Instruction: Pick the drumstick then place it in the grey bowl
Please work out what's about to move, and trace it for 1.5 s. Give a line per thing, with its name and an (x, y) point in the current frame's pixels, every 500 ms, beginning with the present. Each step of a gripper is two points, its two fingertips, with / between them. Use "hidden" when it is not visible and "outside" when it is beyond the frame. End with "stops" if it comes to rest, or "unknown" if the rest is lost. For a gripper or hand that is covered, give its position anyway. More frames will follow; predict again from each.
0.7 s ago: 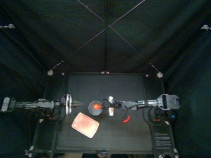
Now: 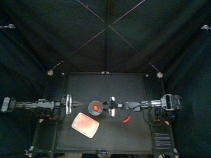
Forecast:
right gripper: (102, 104)/(102, 110) (111, 103)/(111, 108) (115, 102)/(115, 107) (115, 102)/(115, 107)

